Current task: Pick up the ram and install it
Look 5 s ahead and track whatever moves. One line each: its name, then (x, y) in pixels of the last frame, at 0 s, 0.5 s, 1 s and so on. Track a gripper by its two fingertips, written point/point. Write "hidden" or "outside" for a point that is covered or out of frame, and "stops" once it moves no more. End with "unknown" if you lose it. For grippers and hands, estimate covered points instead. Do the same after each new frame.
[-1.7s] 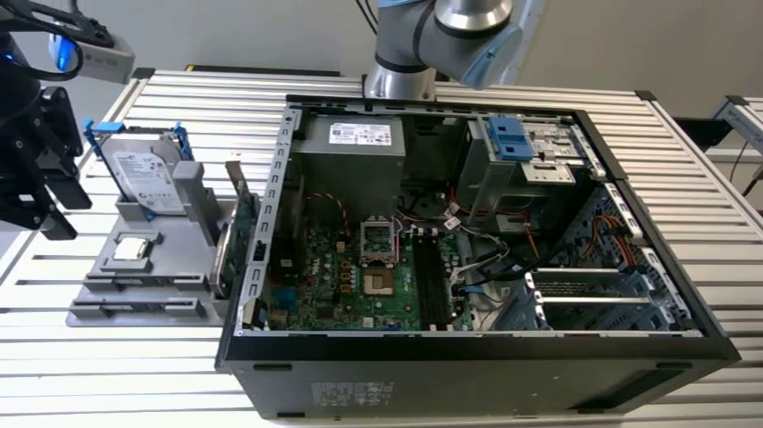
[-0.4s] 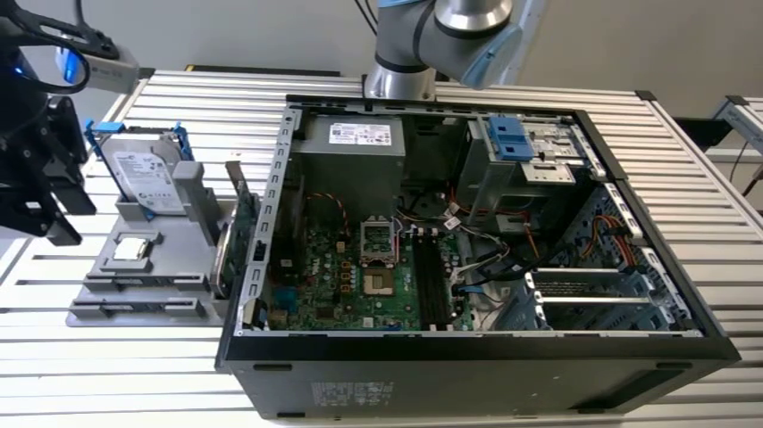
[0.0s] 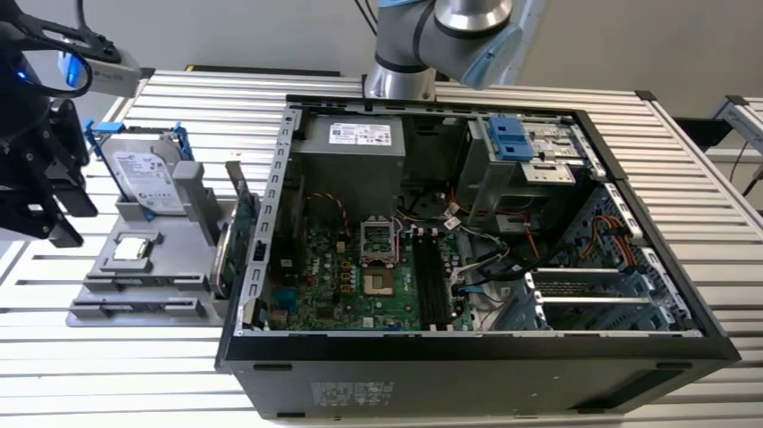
gripper: (88, 185)/(52, 259) (90, 188)/(54, 262) (91, 190)/(56, 264) (93, 192)/(59, 266) (95, 195)/(61, 268) (96, 197)/(63, 270) (98, 199)/(65, 273) (100, 202)/(67, 275) (101, 203)/(68, 276) stops

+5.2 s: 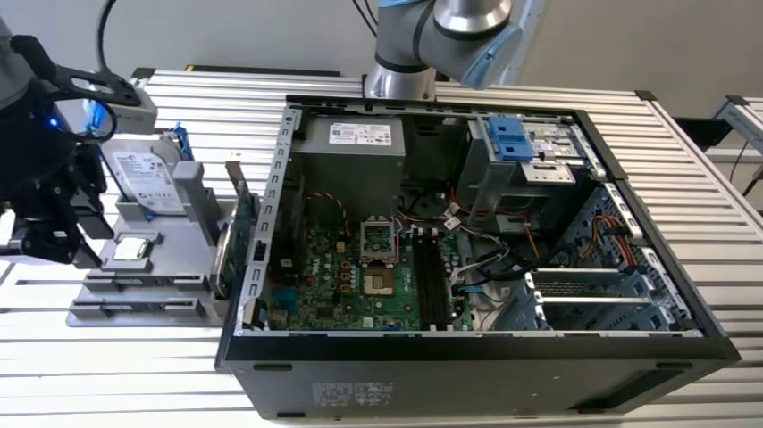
gripper: (105, 209)/(74, 281) (108, 213)/(78, 285) (110, 215)/(81, 286) (113, 217)/(84, 288) (115, 221)/(88, 292) (118, 225)/(91, 294) (120, 227)/(93, 297) (121, 230)/(95, 299) (123, 233)/(98, 302) (125, 235)/(100, 304) (127, 238)/(102, 306)

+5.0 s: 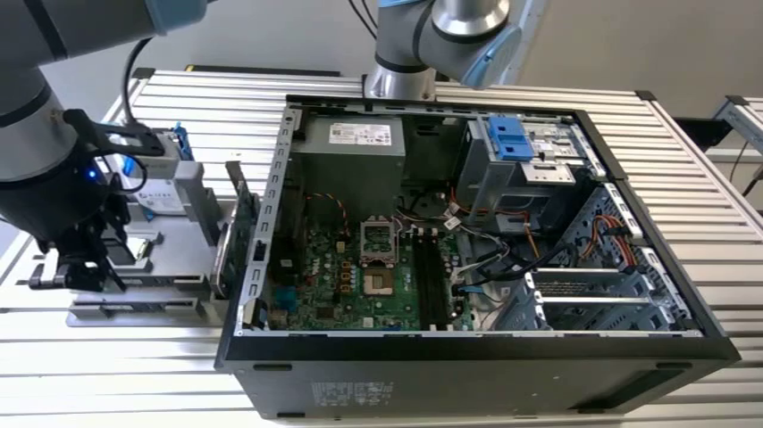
gripper: (127, 238)/(102, 306) (129, 241)/(104, 309) (130, 243)/(107, 311) (132, 246)/(109, 314) (134, 250)/(112, 317) (136, 254)/(114, 321) (138, 258)/(117, 325) (140, 261)/(119, 328) (142, 264)/(121, 330) stops

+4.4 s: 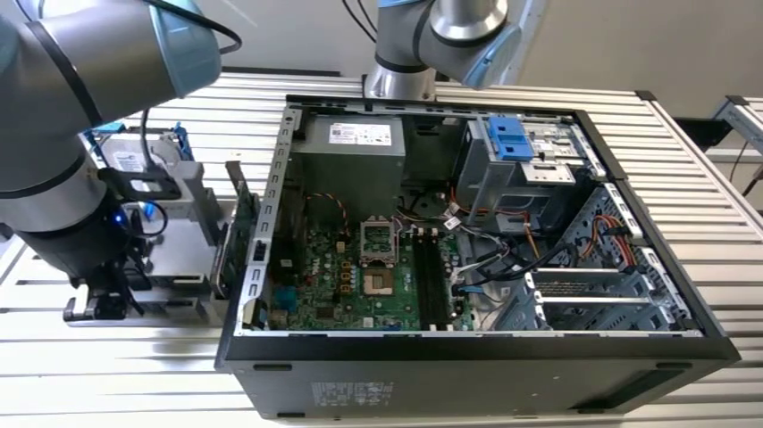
gripper: (143, 266)/(123, 332) (144, 267)/(124, 333) (145, 269)/(125, 334) (146, 271)/(126, 336) (146, 271)/(126, 336) (141, 307)/(141, 307) stops

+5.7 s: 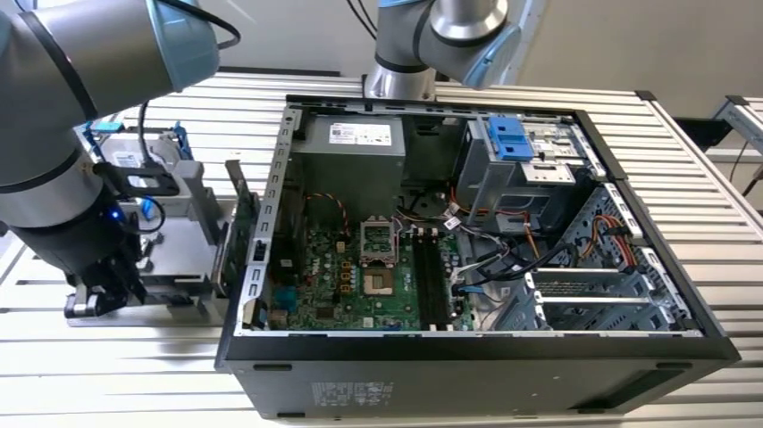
RAM stick: (130, 298) (127, 295) (125, 292) (123, 290) (122, 288) (120, 287) (119, 285) (118, 283) (116, 281) stops
gripper: (135, 300)/(135, 300) (132, 296)/(132, 296) (130, 293)/(130, 293) (128, 291)/(128, 291) (126, 289)/(126, 289) (125, 288)/(125, 288) (125, 287)/(125, 287) (123, 286)/(123, 286) (121, 283)/(121, 283) (119, 280)/(119, 280) (116, 277)/(116, 277)

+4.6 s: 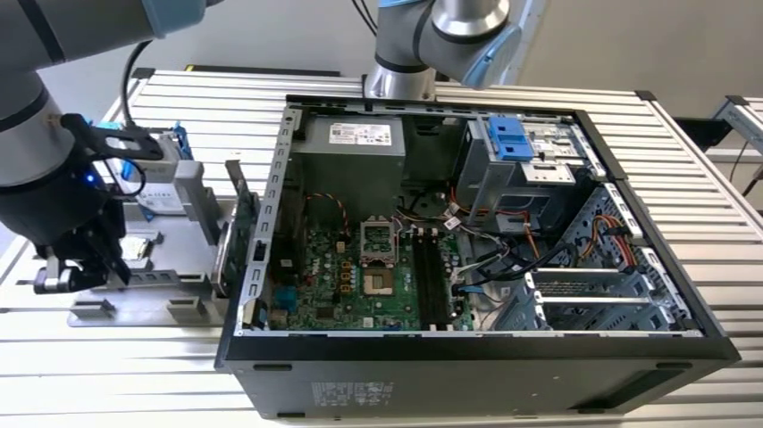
RAM stick: (114, 278) (113, 276) (111, 274) (109, 272) (108, 271) (108, 271) (107, 268) (105, 266) (104, 264) stops
gripper: (118, 279)/(118, 279) (116, 276)/(116, 276) (114, 273)/(114, 273) (112, 271)/(112, 271) (112, 271)/(112, 271) (111, 271)/(111, 271) (110, 269)/(110, 269) (108, 266)/(108, 266) (106, 264)/(106, 264) stops

